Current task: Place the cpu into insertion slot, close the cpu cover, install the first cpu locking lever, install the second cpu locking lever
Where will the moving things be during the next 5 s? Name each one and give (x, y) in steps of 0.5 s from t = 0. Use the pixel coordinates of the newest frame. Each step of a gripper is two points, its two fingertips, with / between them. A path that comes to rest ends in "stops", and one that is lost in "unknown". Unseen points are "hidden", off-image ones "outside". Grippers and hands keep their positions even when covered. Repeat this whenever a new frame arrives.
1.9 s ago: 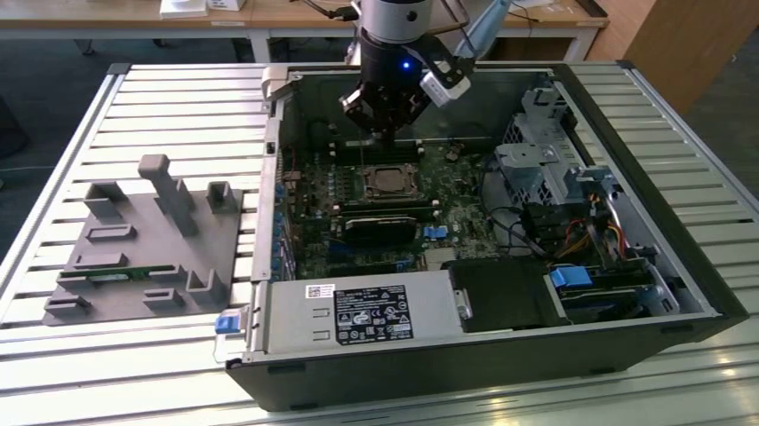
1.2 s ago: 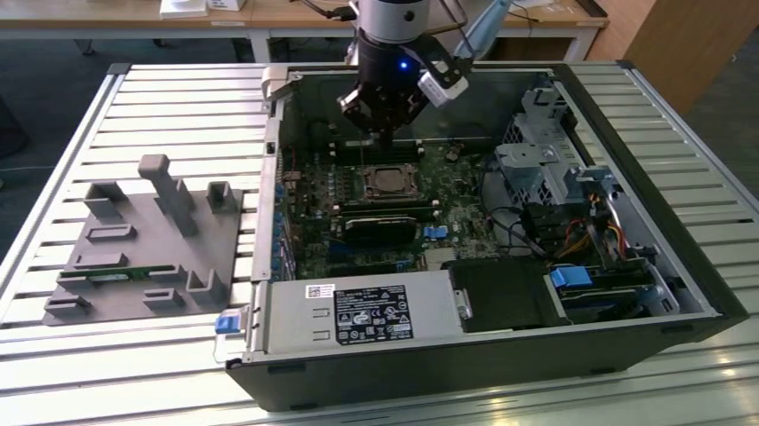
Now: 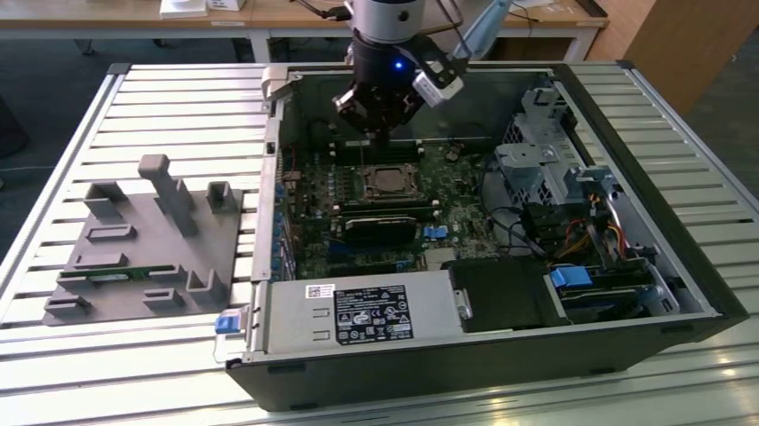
gripper: (381, 155)/(376, 156) (379, 155)/(374, 156) (376, 155)/(371, 156) (371, 155)/(366, 156) (364, 156)/(364, 156) (359, 155)/(359, 156) (356, 155)/(356, 155) (355, 153)/(355, 153) (355, 151)/(354, 151) (356, 151)/(356, 151) (363, 151)/(362, 151)

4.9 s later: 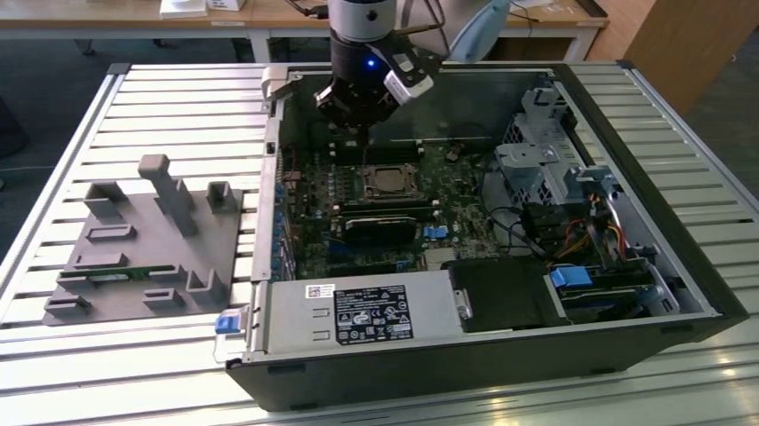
metal cpu locking lever: (365, 149) (371, 152) (376, 154) (381, 156) stops
gripper: (361, 151)/(361, 151) (369, 151)/(368, 151) (376, 151)/(376, 151) (379, 151)/(378, 151) (378, 150)/(378, 150) (378, 150)/(378, 150) (380, 152)/(380, 152) (381, 154)/(381, 154) (381, 155)/(381, 155) (384, 155)/(383, 155) (387, 155)/(387, 156)

